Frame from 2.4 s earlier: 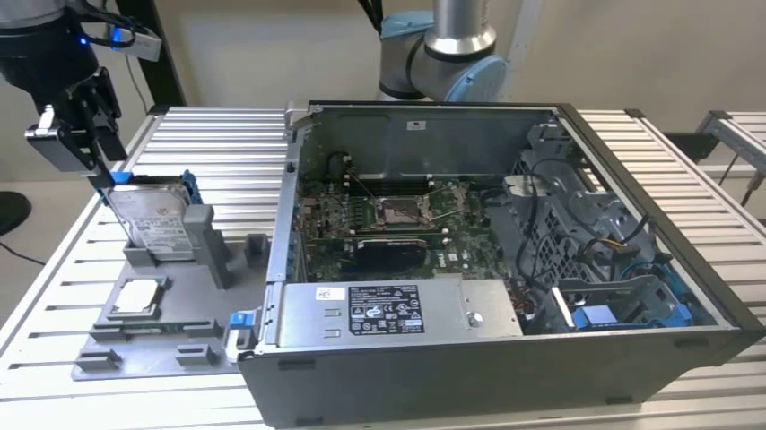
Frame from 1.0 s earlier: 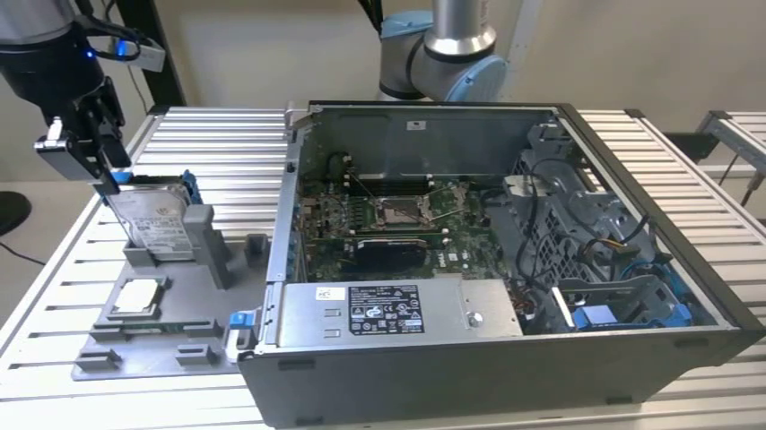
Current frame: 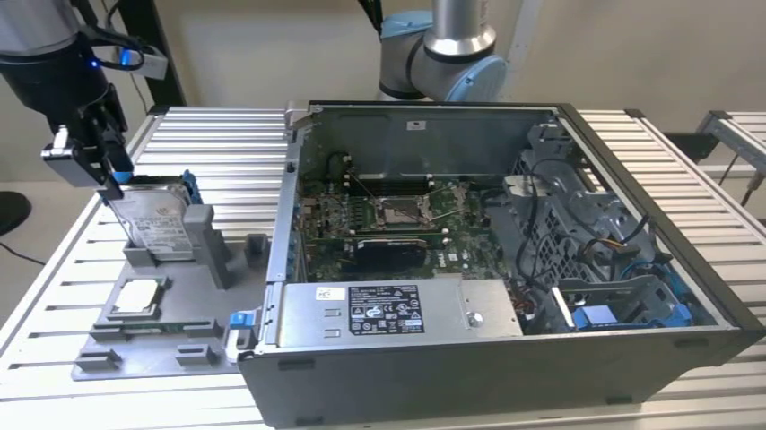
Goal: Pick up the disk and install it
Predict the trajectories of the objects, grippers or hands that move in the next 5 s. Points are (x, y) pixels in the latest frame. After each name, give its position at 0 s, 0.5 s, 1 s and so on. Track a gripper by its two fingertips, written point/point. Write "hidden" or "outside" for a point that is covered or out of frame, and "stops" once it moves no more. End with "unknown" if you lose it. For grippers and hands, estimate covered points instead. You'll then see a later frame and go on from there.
gripper: (125, 154)/(109, 204) (127, 157)/(112, 206) (128, 160)/(113, 209) (129, 162)/(115, 211) (130, 164)/(116, 214) (131, 166)/(117, 215) (132, 168)/(118, 217) stops

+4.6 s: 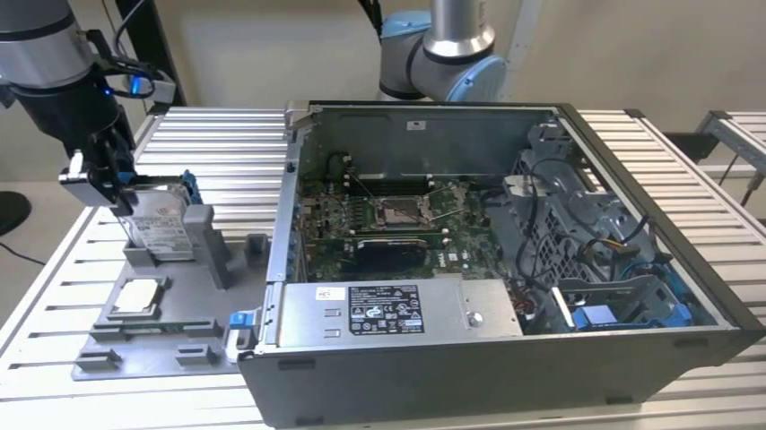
gripper: (133, 171)/(120, 220) (133, 171)/(120, 221) (134, 171)/(120, 221) (134, 172)/(121, 221) (132, 202)/(132, 202) stops

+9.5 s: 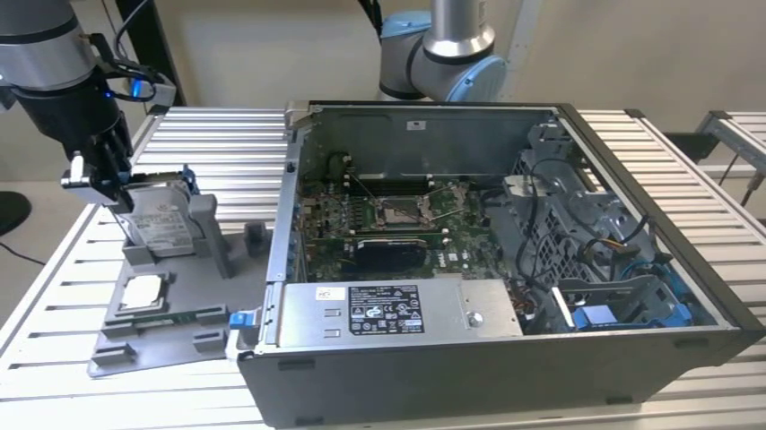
hard disk in blue caddy: (162, 215) (162, 215) (162, 215) (162, 215) (162, 215) (161, 214) (161, 212) (158, 208) (155, 202) (150, 191) (146, 180)
gripper: (129, 203)/(129, 203) (129, 203)/(129, 203) (130, 202)/(130, 202) (129, 203)/(129, 203) (129, 203)/(129, 203) (129, 203)/(129, 203) (128, 200)/(128, 200) (126, 196)/(126, 196) (123, 191)/(123, 191) (118, 182)/(118, 182) (110, 168)/(110, 168)

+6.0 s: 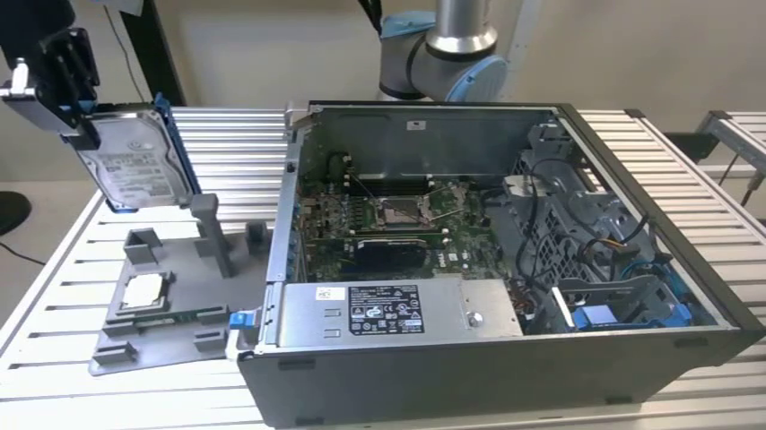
hard disk in blue caddy: (136, 158) (127, 139) (118, 120) (108, 100) (98, 81) (92, 68) (95, 62) (119, 62) (142, 62) (164, 63) (187, 63)
gripper: (92, 135)/(92, 135) (82, 117)/(82, 117) (71, 97)/(71, 97) (59, 76)/(59, 76) (46, 53)/(46, 53) (34, 31)/(34, 31) (45, 31)/(45, 31) (73, 32)/(73, 32) (101, 32)/(101, 32) (127, 33)/(127, 33) (154, 33)/(154, 33)

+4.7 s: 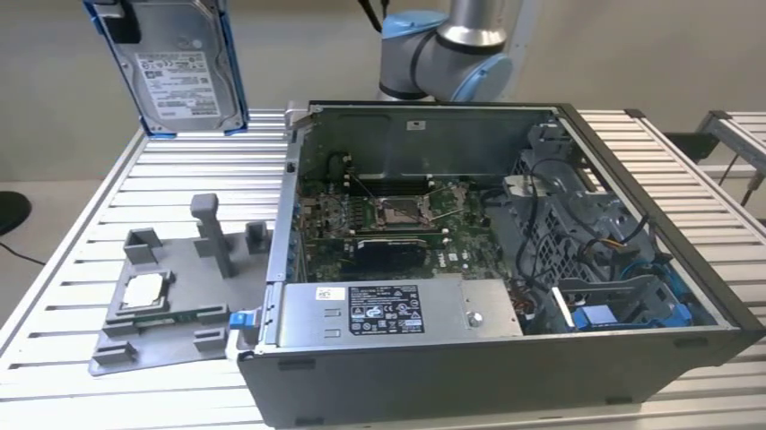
hard disk in blue caddy: (174, 63) (196, 64) (215, 64) (233, 64) (258, 66) (283, 67) (308, 69) (333, 70) (357, 72) (380, 74) (398, 76)
gripper: (138, 33)/(138, 33) (164, 33)/(164, 33) (189, 34)/(189, 34) (214, 35)/(214, 35) (239, 35)/(239, 35) (263, 37)/(263, 37) (288, 38)/(288, 38) (312, 40)/(312, 40) (335, 42)/(335, 42) (359, 45)/(359, 45) (378, 47)/(378, 47)

